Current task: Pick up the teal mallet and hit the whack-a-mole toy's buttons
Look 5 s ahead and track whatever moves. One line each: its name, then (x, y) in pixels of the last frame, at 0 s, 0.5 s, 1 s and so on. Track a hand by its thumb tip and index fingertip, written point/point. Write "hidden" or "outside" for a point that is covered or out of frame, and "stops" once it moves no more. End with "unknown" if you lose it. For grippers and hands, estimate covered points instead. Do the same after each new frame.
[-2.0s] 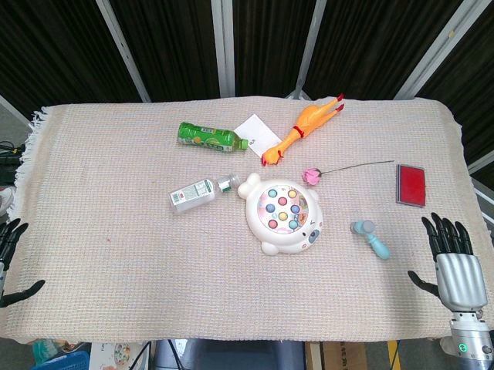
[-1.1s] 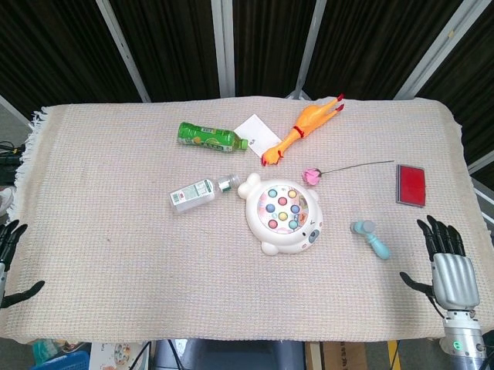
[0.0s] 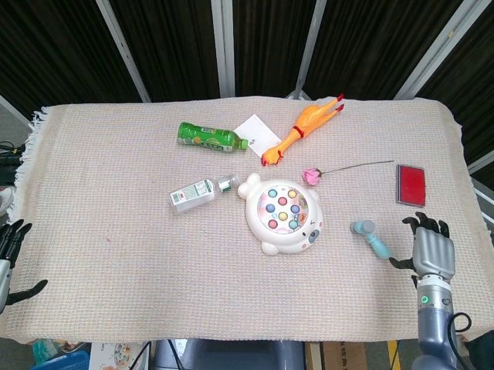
left robot hand: (47, 281)/(32, 224) (49, 281)/(33, 224) (50, 281)/(36, 224) (50, 280)/(36, 224) (50, 279)/(35, 223) (51, 278)/(37, 222) (52, 278)/(39, 222) (54, 279)/(42, 223) stops
right robot hand: (390, 258)/(402, 221) (373, 247)/(387, 212) (374, 249)/(389, 220) (368, 249)/(385, 222) (363, 246)/(378, 222) (359, 242)/(374, 221) (358, 240)/(371, 222) (360, 237)/(373, 222) (363, 237)/(374, 224) stops

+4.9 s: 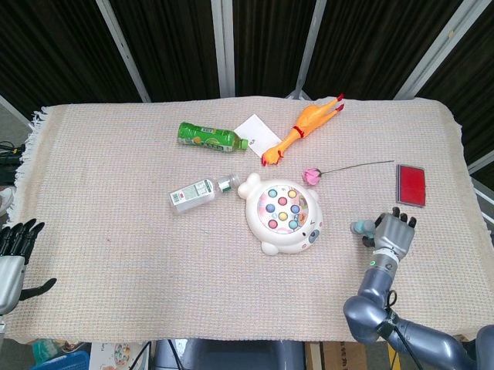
right robot hand: (365, 237)/(376, 226) (365, 237)/(376, 226) (366, 235)/(377, 227) (365, 236)/(376, 227) (364, 237)/(375, 227) (364, 236)/(374, 226) (361, 235)/(371, 225) (360, 237)/(370, 226) (360, 235)/(370, 225) (358, 234)/(368, 224) (356, 233)/(366, 224)

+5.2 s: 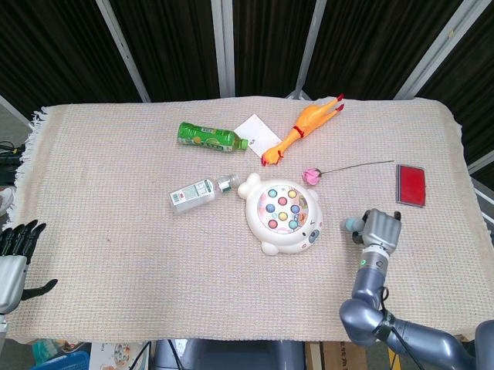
teal toy mallet: (367, 233) (364, 232) (362, 231) (358, 231) (352, 233) (341, 228) (327, 228) (316, 227) (311, 230) stops
right robot hand: (355, 233)/(365, 224) (352, 232)/(362, 222) (349, 230)/(358, 221) (346, 230)/(354, 221) (341, 233)/(348, 221) (331, 228)/(337, 217) (316, 230)/(322, 217) (306, 229)/(310, 217) (301, 231)/(304, 219) stops

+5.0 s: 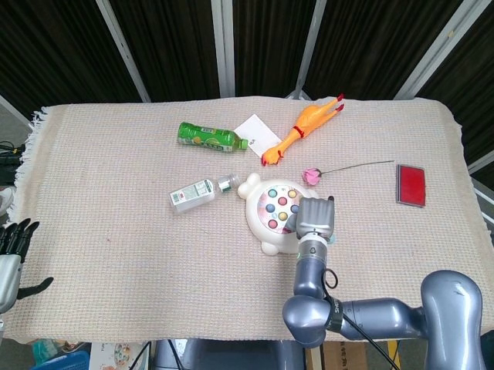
teal toy mallet: (310, 230) (310, 230) (309, 229) (305, 227) (300, 224) (298, 222) (297, 222) (298, 220) (299, 214) (339, 217) (369, 231)
right robot hand: (298, 230)/(301, 218) (299, 231)/(302, 218) (296, 229)/(298, 216) (291, 228)/(294, 213) (285, 225)/(289, 210) (281, 224)/(285, 209) (280, 224)/(284, 208) (280, 222)/(285, 207) (281, 218)/(287, 201) (325, 221)/(329, 204) (358, 234)/(361, 218)

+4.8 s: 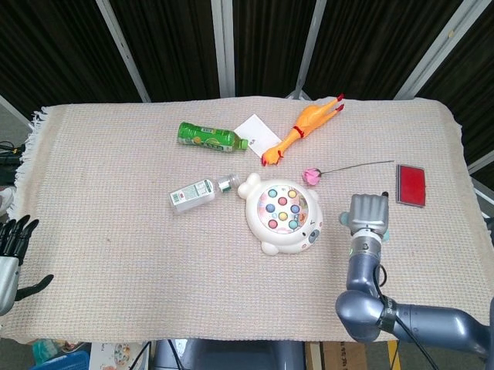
teal toy mallet: (363, 226) (379, 239) (383, 246) (384, 247) stops
right robot hand: (351, 229)/(354, 213) (369, 240)/(371, 226) (372, 246)/(375, 233) (374, 247)/(377, 235) (374, 248)/(376, 236) (375, 250)/(377, 237) (376, 250)/(378, 238) (377, 251)/(379, 239) (379, 253)/(381, 240) stops

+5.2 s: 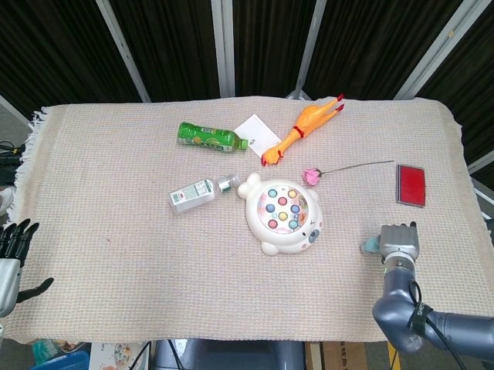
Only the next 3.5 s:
right robot hand: (383, 256)/(384, 242) (382, 258)/(382, 243) (382, 259)/(381, 244) (381, 260)/(381, 244) (381, 259)/(381, 242) (379, 251)/(379, 235) (373, 241)/(371, 216) (365, 240)/(363, 198)

